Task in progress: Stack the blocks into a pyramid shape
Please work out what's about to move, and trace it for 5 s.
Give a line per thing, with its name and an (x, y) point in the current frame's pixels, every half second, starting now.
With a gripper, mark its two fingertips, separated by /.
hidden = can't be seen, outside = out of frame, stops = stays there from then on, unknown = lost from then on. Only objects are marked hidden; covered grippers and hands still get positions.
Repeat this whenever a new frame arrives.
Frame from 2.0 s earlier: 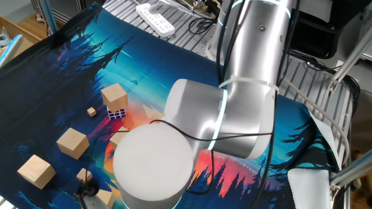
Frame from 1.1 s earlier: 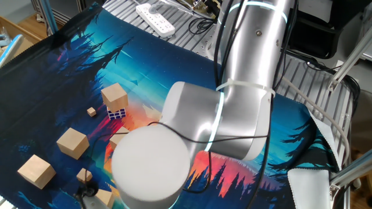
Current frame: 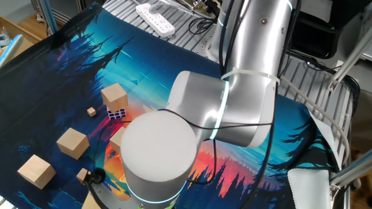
gripper: outside/(144, 201) outside/(145, 201) outside/(145, 196) outside/(145, 192) outside/(144, 186) outside/(148, 184) outside/(153, 182) outside/(158, 180) outside/(155, 185) outside/(157, 186) outside/(157, 188)

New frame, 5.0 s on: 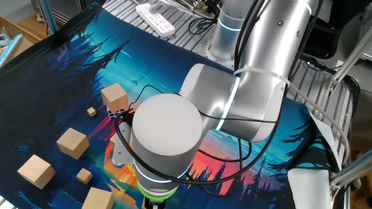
large wooden cube: (154, 206) (153, 204) (151, 194) (148, 180) (145, 180) (142, 179) (142, 179) (142, 179) (141, 175) (138, 169) (136, 162)
gripper: outside/(157, 188) (154, 208)/(156, 187) (149, 200)/(154, 179) (145, 183)/(152, 164) (138, 184)/(147, 164) (139, 185)/(145, 165) (140, 185)/(145, 165) (139, 185)/(146, 165) (137, 186)/(145, 166) (130, 171)/(141, 153) (130, 168)/(141, 150)

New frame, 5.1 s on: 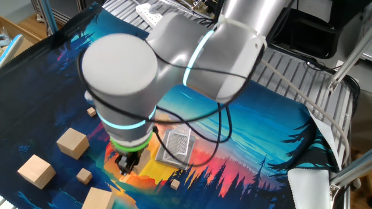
large wooden cube: (135, 161) (137, 156) (139, 150) stops
gripper: (131, 167)/(141, 149) (132, 163)/(142, 145) (135, 156)/(144, 139) (134, 156)/(144, 139) (137, 155)/(146, 138) (136, 156)/(145, 140) stops

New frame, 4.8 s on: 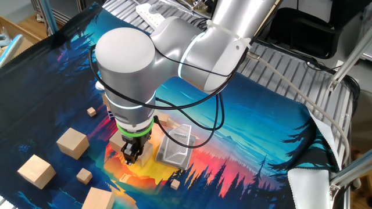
gripper: (136, 158)/(145, 142) (136, 158)/(145, 142) (136, 159)/(145, 143) (136, 159)/(145, 143) (134, 161)/(147, 140) (135, 159)/(147, 138) (132, 156)/(143, 134) (127, 155)/(137, 131) (116, 156)/(124, 131) (102, 155)/(111, 130) (97, 155)/(103, 129)

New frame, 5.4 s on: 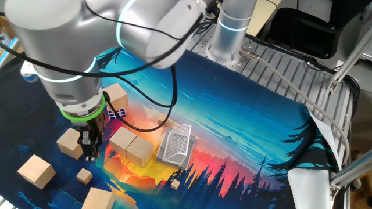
gripper: (97, 154)/(102, 129) (98, 154)/(101, 129) (97, 156)/(101, 130) (100, 153)/(103, 128) (90, 158)/(92, 138) (72, 159)/(80, 133) (47, 155)/(64, 130) (41, 154)/(64, 124) (50, 150)/(73, 121) (62, 141)/(83, 114) (57, 145)/(78, 118)

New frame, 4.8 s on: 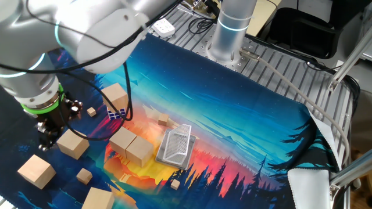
large wooden cube: (73, 143) (73, 143) (73, 143) (73, 143) (73, 143) (73, 143) (73, 143) (75, 141) (81, 137) (90, 133) (95, 131)
gripper: (56, 146)/(77, 119) (59, 143)/(80, 117) (62, 149)/(80, 126) (60, 151)/(81, 125) (62, 154)/(83, 128) (64, 153)/(80, 131) (66, 149)/(78, 134) (69, 144)/(81, 131) (78, 140)/(90, 126) (86, 136)/(97, 122) (91, 133)/(102, 120)

